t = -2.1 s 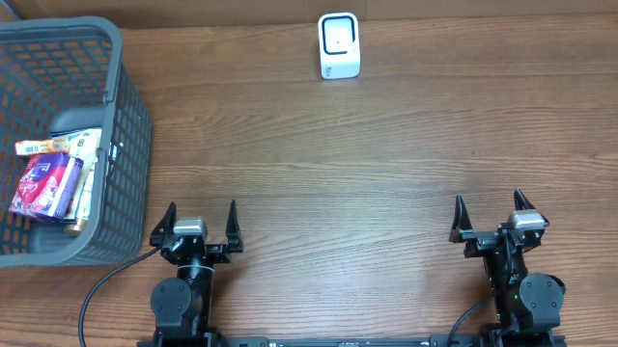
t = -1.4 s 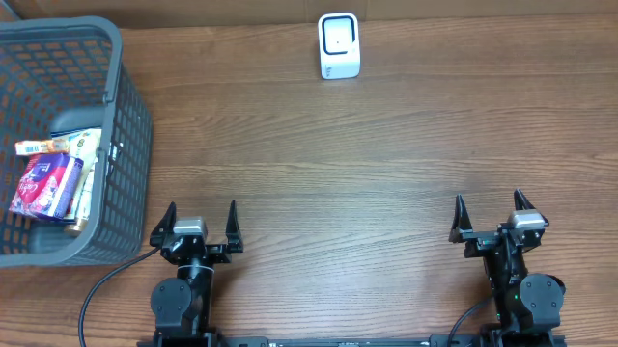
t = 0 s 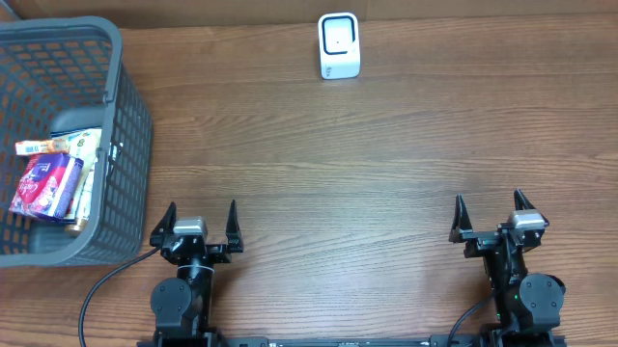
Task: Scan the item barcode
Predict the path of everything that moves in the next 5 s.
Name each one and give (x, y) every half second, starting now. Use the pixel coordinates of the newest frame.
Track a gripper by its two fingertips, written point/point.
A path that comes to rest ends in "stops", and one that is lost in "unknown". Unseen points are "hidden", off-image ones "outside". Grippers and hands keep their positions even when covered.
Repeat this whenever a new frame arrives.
pink and purple liner pack: (46, 186) (46, 186) (46, 186) (46, 186) (46, 186) (46, 186) (46, 186) (46, 186) (47, 187) (28, 149) (80, 76)
small orange pack: (42, 147) (42, 147) (42, 147) (42, 147) hidden hidden hidden hidden (43, 147) (47, 158) (49, 174)
robot's left gripper: (178, 204)/(229, 203) (201, 192)/(248, 201) (194, 191)/(248, 211) (161, 149)/(227, 163) outside/(58, 66) outside (2, 187)/(46, 150) (38, 196)/(86, 174) (55, 196)/(75, 188) (27, 160)/(27, 160) (31, 30)/(31, 30)

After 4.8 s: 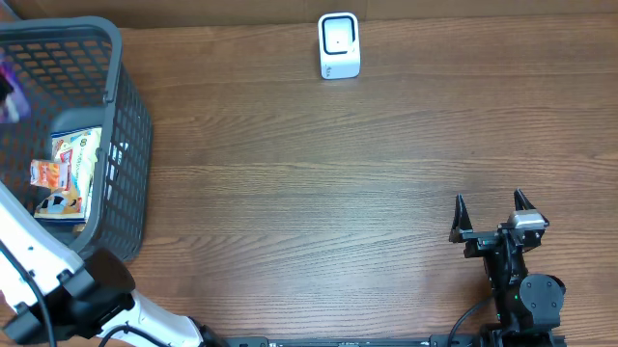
pink and purple liner pack: (0, 89) (201, 56) (284, 125) (328, 180) stops
yellow packet with blue edges: (71, 174) (71, 174) (71, 174) (71, 174) (71, 174) (71, 174) (71, 174) (71, 174) (68, 167) (67, 162) (67, 162)
grey plastic basket: (64, 142) (64, 142) (64, 142) (64, 142) (64, 142) (64, 142) (64, 142) (64, 142) (60, 134) (58, 128) (57, 127)
robot's left gripper: outside (196, 46)/(197, 46) (311, 152)/(315, 152) (309, 132)/(329, 133) (222, 75)/(275, 67) outside/(26, 88) (9, 173)/(59, 135) (47, 178)/(93, 152) (70, 180)/(103, 163) (88, 174)/(89, 174) (54, 137)/(57, 135)

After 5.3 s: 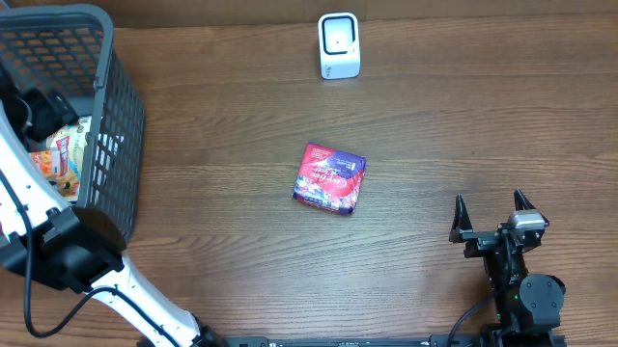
white tube with gold cap: hidden hidden hidden hidden hidden hidden hidden hidden hidden (62, 110) (112, 74)
yellow packet with blue edges: (67, 162) (67, 162) (67, 160) (68, 157) (69, 155) (69, 155) (69, 160) (70, 162) (71, 165) (71, 162) (78, 158)
robot's left gripper: (32, 160)/(80, 129) (80, 200)/(118, 176) (80, 210)/(119, 189) (64, 171)/(103, 147) (70, 181)/(109, 159) (58, 186)/(96, 167) (79, 209)/(119, 186) (80, 210)/(118, 187) (106, 219)/(117, 213) (97, 175)/(98, 174) (86, 90)/(87, 90)

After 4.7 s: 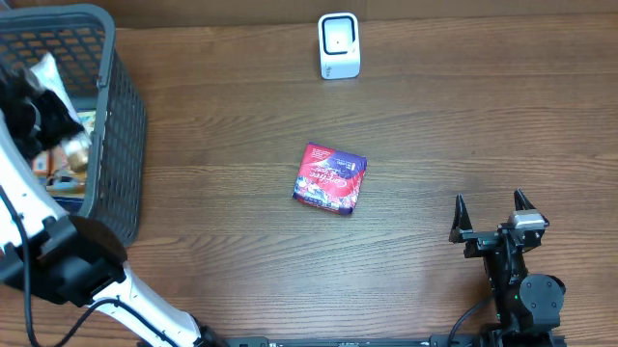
white tube with gold cap: (62, 110) (145, 50) (301, 96) (402, 158) (399, 177) stops
yellow packet with blue edges: (71, 159) (83, 157) (84, 157) (85, 156) (85, 156) hidden (85, 156) stops
small orange pack: (41, 164) hidden hidden (59, 167) (59, 167) (59, 167) (59, 167) (59, 167) (59, 167) hidden hidden
robot's left gripper: (76, 128)/(76, 127) (157, 65)/(158, 64) (328, 94)/(329, 94) (393, 168)/(394, 169) (375, 155)/(397, 158) (251, 60)/(309, 56) (11, 104)/(73, 65) outside/(46, 119) (54, 148)/(98, 122) (90, 160)/(131, 141) (99, 169)/(111, 165)

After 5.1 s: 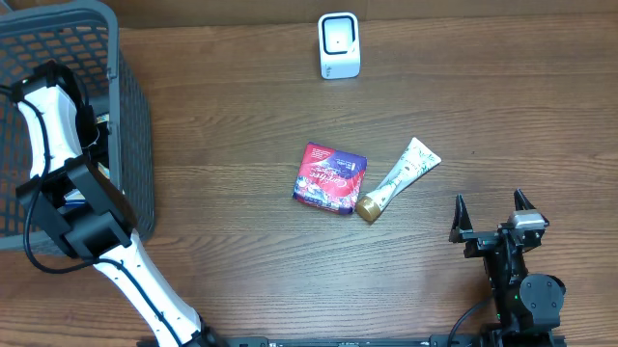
yellow packet with blue edges: (85, 158) (73, 139) (168, 95) (263, 52) (272, 117) (273, 158) (270, 167) stops
robot's left gripper: (104, 169)/(105, 168) (76, 147)/(76, 147) (31, 59)/(32, 59) (257, 60)/(257, 60) (280, 137)/(281, 137) (276, 139)/(287, 138) (229, 86)/(286, 78) (25, 101)/(73, 54) (34, 157)/(57, 107) (65, 177)/(75, 132) (76, 183)/(83, 144)

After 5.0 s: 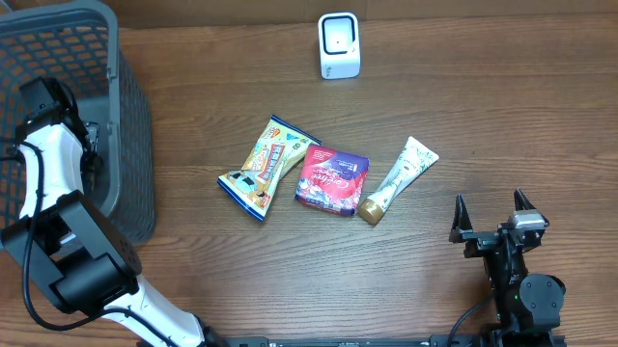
robot's left gripper: (76, 183)/(83, 144) (81, 189)/(88, 152) (78, 193)/(80, 184) (68, 184)/(69, 183) (148, 77)/(149, 76) (285, 151)/(286, 151) (271, 173)/(303, 170) (213, 127)/(261, 116) (126, 140)/(181, 113) (101, 156)/(142, 128) (157, 150)/(157, 149)

